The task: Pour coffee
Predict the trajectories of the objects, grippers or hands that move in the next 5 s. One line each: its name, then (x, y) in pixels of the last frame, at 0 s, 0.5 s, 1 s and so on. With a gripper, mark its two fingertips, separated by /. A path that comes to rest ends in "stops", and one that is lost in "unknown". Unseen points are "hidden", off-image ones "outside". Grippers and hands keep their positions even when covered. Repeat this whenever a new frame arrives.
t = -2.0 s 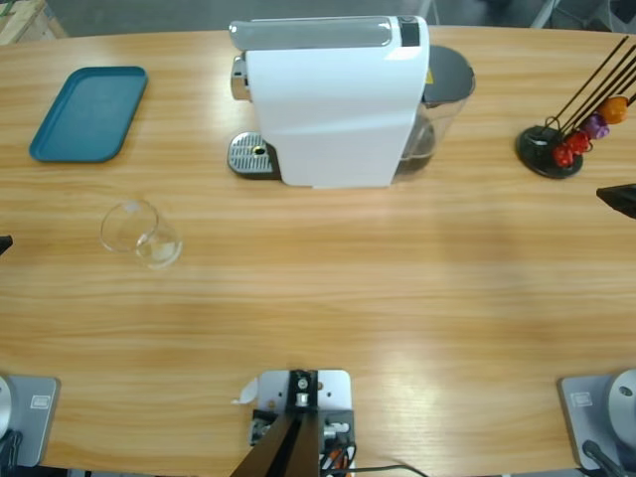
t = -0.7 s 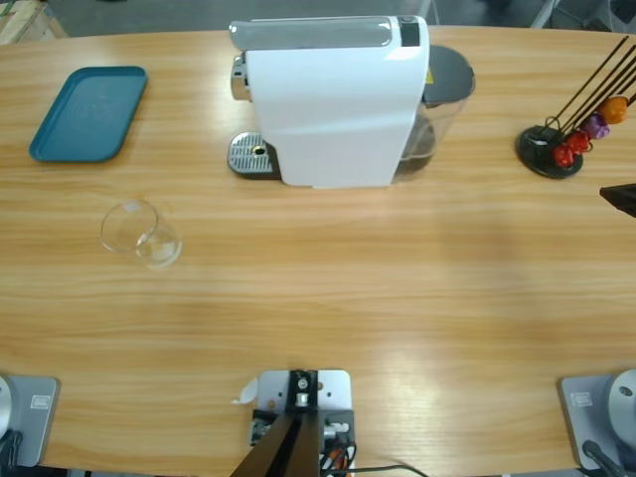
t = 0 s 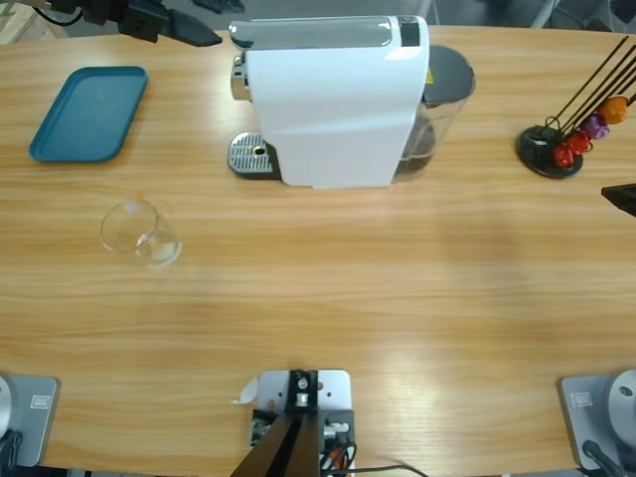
silver coffee machine lever: (310, 34) (323, 30) (362, 19) (386, 12) stops
robot's left gripper: (197, 17)/(205, 4) (209, 20)/(209, 20) outside outside (32, 133)/(40, 247) (42, 133)/(74, 214) (42, 125)/(75, 206) (42, 125)/(74, 206) (42, 124)/(75, 205) (49, 139)/(81, 218) (54, 147)/(86, 223)
robot's right gripper: outside outside outside outside outside (600, 126)/outside (616, 113)/outside (622, 122)/(631, 122) (625, 121)/(626, 121) outside outside

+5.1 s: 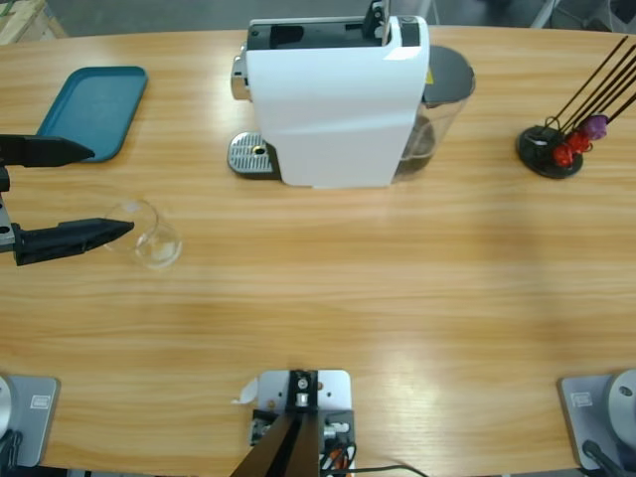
orange coffee capsule: hidden hidden (316, 15) (261, 18) (277, 17) (268, 5) (271, 13) (277, 23) hidden hidden hidden
robot's left gripper: (54, 147)/(86, 222) (38, 157)/(70, 233) outside/(4, 257) outside/(3, 255) outside/(3, 253) outside/(3, 253) outside/(3, 253) outside/(4, 252) outside/(3, 251) outside/(7, 252) outside/(3, 247)
robot's right gripper: outside (586, 25)/(587, 24) (313, 21)/(314, 19) (274, 44)/(274, 43) (308, 19)/(308, 17) (296, 1)/outside (304, 17)/(304, 15) (305, 32)/(306, 29) (294, 65)/outside (272, 38)/outside (358, 50)/(450, 38)

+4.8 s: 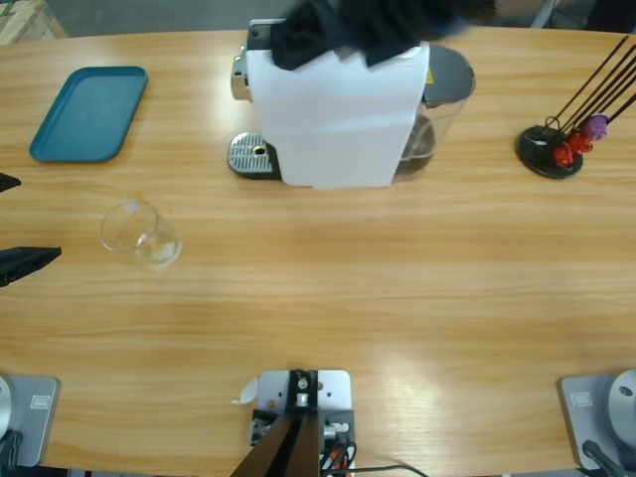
silver coffee machine lever: hidden (386, 12) (384, 12) (371, 12) (356, 12) (342, 12) (323, 16) hidden hidden hidden (386, 12)
robot's left gripper: outside/(7, 251) outside outside outside outside outside outside outside outside outside outside
robot's right gripper: (282, 59)/(366, 18) (484, 5)/(484, 5) outside outside outside outside outside (257, 116)/(257, 116) (216, 104)/(283, 106) (342, 97)/(409, 113) outside

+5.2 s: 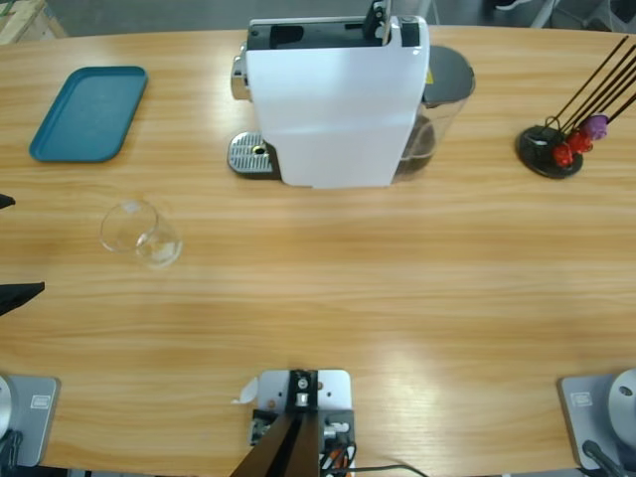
silver coffee machine lever: (386, 12) (371, 12) (343, 16) (310, 34) stops
clear glass cup: (141, 234) (141, 234) (141, 234) (141, 234) (141, 234) (141, 234) (141, 234) (140, 233) (140, 232) (145, 224) (173, 187)
robot's left gripper: outside outside outside outside outside outside (55, 206)/(82, 276) (93, 200)/(121, 259) (104, 209)/(119, 239) (106, 209)/(112, 221) (144, 99)/(151, 112)
robot's right gripper: outside outside outside (261, 28)/(286, 39) outside (495, 159)/(552, 138) (466, 200)/(519, 175) (429, 193)/(480, 173) (424, 192)/(473, 174) (424, 194)/(474, 177) (414, 197)/(463, 180)

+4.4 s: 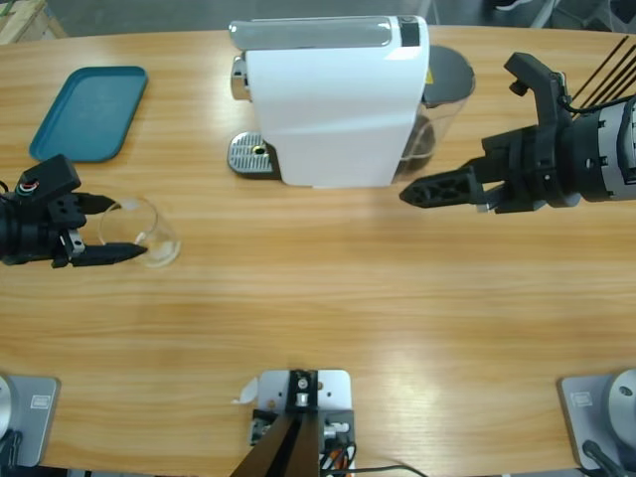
clear glass cup: (139, 232) (167, 194) (195, 157) (215, 131) (225, 127) (235, 130) stops
robot's left gripper: (107, 215)/(113, 228) (123, 99)/(130, 113) (181, 109)/(183, 115) (190, 111)/(192, 118) (200, 105)/(201, 111) (213, 108)/(214, 115) (217, 105)/(219, 112) (216, 97)/(221, 121) (215, 101)/(220, 123) stops
robot's right gripper: (424, 194)/(473, 176) (416, 197)/(465, 180) (407, 189)/(454, 173) (397, 198)/(442, 182) (395, 200)/(441, 183) stops

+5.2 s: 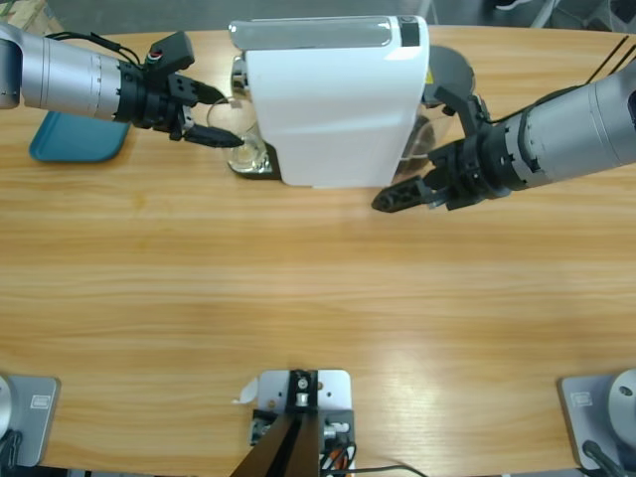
robot's left gripper: (211, 93)/(221, 133) (210, 89)/(224, 142) (207, 82)/(223, 134) (145, 50)/(175, 99) (127, 128)/(149, 179) (120, 136)/(143, 188) (120, 136)/(143, 188) (120, 136)/(143, 188) (120, 136)/(143, 188) (120, 136)/(143, 188) (86, 124)/(109, 180)
robot's right gripper: (391, 202)/(436, 184) (391, 202)/(436, 184) (393, 204)/(438, 186) (476, 101)/(482, 99) outside outside (431, 3)/(431, 3) (427, 8)/(427, 8) (415, 19)/(449, 13) outside (459, 75)/(526, 52)

